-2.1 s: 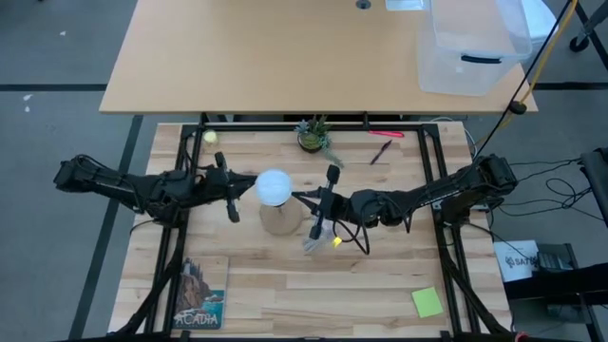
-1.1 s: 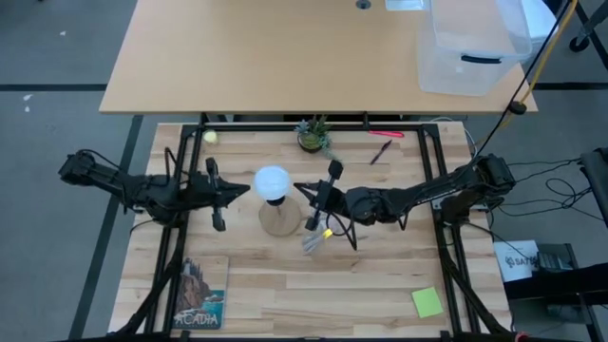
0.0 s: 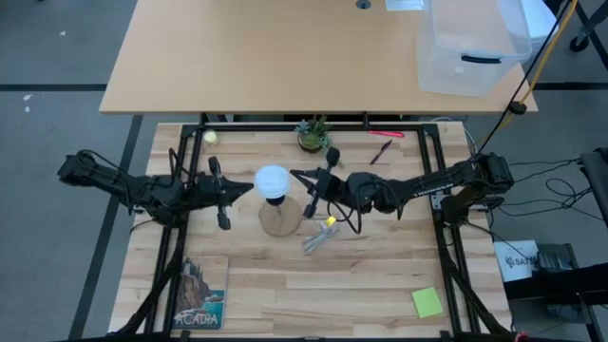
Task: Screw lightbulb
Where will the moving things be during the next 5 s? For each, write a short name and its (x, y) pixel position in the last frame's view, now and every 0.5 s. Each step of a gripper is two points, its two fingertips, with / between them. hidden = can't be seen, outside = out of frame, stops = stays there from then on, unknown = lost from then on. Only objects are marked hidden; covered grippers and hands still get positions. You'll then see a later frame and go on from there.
robot's left gripper: (253, 185)/(253, 185) (254, 181)/(254, 181) (254, 177)/(254, 177) (245, 187)/(245, 187) (255, 189)/(255, 189) (256, 179)/(256, 179) (255, 172)/(255, 172) (245, 178)/(245, 178) (257, 189)/(257, 189) (255, 182)/(255, 182) (249, 163)/(249, 163)
robot's right gripper: (291, 172)/(291, 172) (291, 178)/(291, 178) (290, 191)/(290, 191) (294, 176)/(294, 176) (290, 171)/(290, 171) (291, 177)/(291, 177) (290, 189)/(290, 189) (295, 170)/(295, 170) (290, 167)/(290, 167) (290, 178)/(290, 178) (287, 199)/(287, 199)

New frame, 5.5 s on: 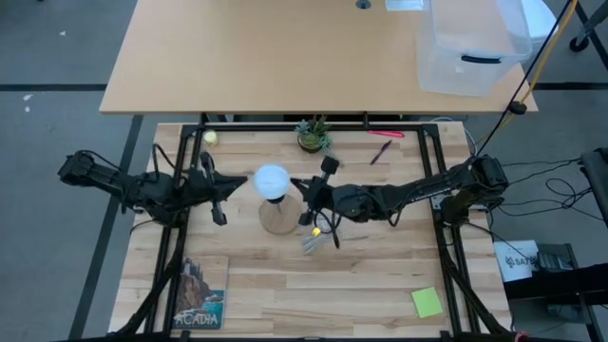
robot's left gripper: (247, 179)/(247, 179) (255, 191)/(255, 191) (252, 184)/(252, 184) (251, 170)/(251, 170) (243, 168)/(243, 168) (247, 192)/(247, 192) (249, 187)/(249, 187) (248, 172)/(248, 172) (247, 167)/(247, 167) (247, 188)/(247, 188) (254, 183)/(254, 183)
robot's right gripper: (291, 178)/(291, 178) (288, 167)/(288, 167) (288, 173)/(288, 173) (287, 187)/(287, 187) (286, 193)/(286, 193) (286, 169)/(286, 169) (284, 169)/(284, 169) (284, 183)/(284, 183) (286, 194)/(286, 194) (290, 170)/(290, 170) (285, 167)/(285, 167)

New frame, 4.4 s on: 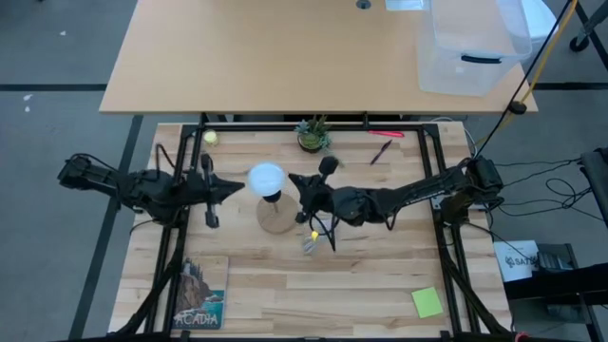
robot's left gripper: (244, 185)/(244, 185) (254, 185)/(254, 185) (253, 175)/(253, 175) (251, 167)/(251, 167) (246, 181)/(246, 181) (256, 188)/(256, 188) (253, 181)/(253, 181) (252, 166)/(252, 166) (244, 168)/(244, 168) (253, 185)/(253, 185) (254, 179)/(254, 179)
robot's right gripper: (290, 174)/(290, 174) (285, 166)/(285, 166) (286, 178)/(286, 178) (288, 194)/(288, 194) (288, 166)/(288, 166) (284, 164)/(284, 164) (286, 174)/(286, 174) (287, 190)/(287, 190) (289, 176)/(289, 176) (289, 162)/(289, 162) (288, 170)/(288, 170)

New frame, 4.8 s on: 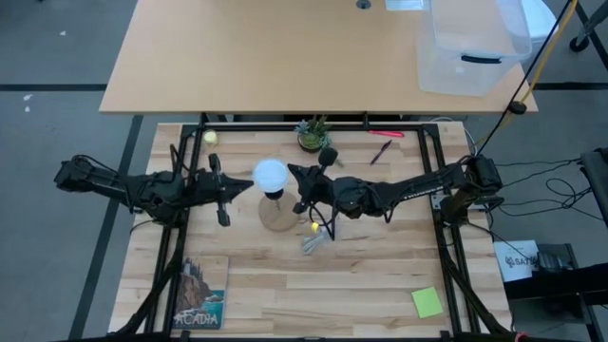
robot's left gripper: (254, 181)/(254, 181) (253, 172)/(253, 172) (251, 160)/(251, 160) (250, 181)/(250, 181) (256, 181)/(256, 181) (254, 169)/(254, 169) (246, 170)/(246, 170) (251, 189)/(251, 189) (249, 175)/(249, 175) (249, 160)/(249, 160) (251, 179)/(251, 179)
robot's right gripper: (288, 166)/(288, 166) (288, 177)/(288, 177) (288, 191)/(288, 191) (291, 172)/(291, 172) (289, 168)/(289, 168) (287, 184)/(287, 184) (286, 187)/(286, 187) (287, 161)/(287, 161) (287, 170)/(287, 170) (285, 194)/(285, 194) (287, 181)/(287, 181)

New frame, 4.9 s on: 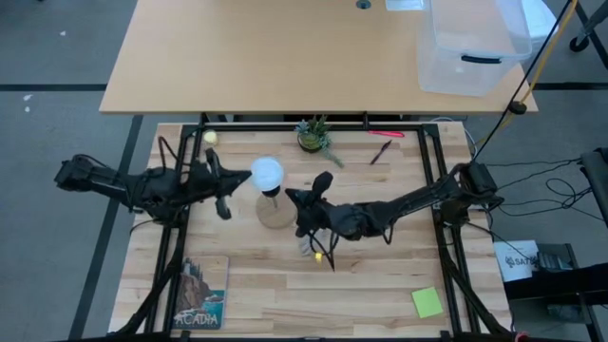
robot's left gripper: (250, 173)/(250, 173) (260, 190)/(260, 190) (259, 185)/(259, 185) (258, 177)/(258, 177) (252, 166)/(252, 166) (247, 185)/(247, 185) (248, 178)/(248, 178) (248, 164)/(248, 164) (251, 165)/(251, 165) (248, 184)/(248, 184) (248, 185)/(248, 185)
robot's right gripper: (287, 188)/(287, 188) (288, 163)/(288, 163) (286, 169)/(286, 169) (285, 184)/(285, 184) (288, 185)/(288, 185) (287, 164)/(287, 164) (285, 166)/(285, 166) (282, 183)/(282, 183) (281, 194)/(282, 194) (280, 183)/(285, 173) (279, 179)/(284, 168)

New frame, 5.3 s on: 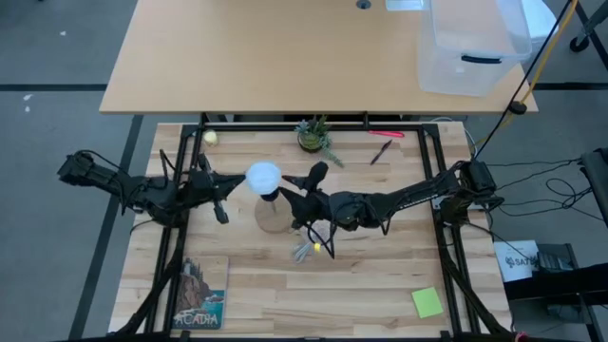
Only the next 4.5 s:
bundled gray power cord: (307, 243) (306, 244) (306, 244) (306, 244) (293, 250) (277, 256) (267, 260) (267, 260) (262, 257) (249, 249)
robot's left gripper: (248, 176)/(248, 176) (249, 161)/(249, 161) (248, 180)/(248, 180) (250, 188)/(250, 188) (248, 175)/(248, 175) (247, 166)/(247, 166) (241, 172)/(241, 172) (245, 181)/(245, 181) (245, 176)/(245, 176) (245, 171)/(245, 171)
robot's right gripper: (279, 188)/(282, 179) (278, 212)/(280, 202) (283, 181)/(285, 174) (282, 163)/(282, 163) (282, 171)/(282, 171) (281, 182)/(281, 182) (280, 185)/(280, 185) (281, 166)/(281, 166) (281, 171)/(281, 171) (278, 183)/(278, 183)

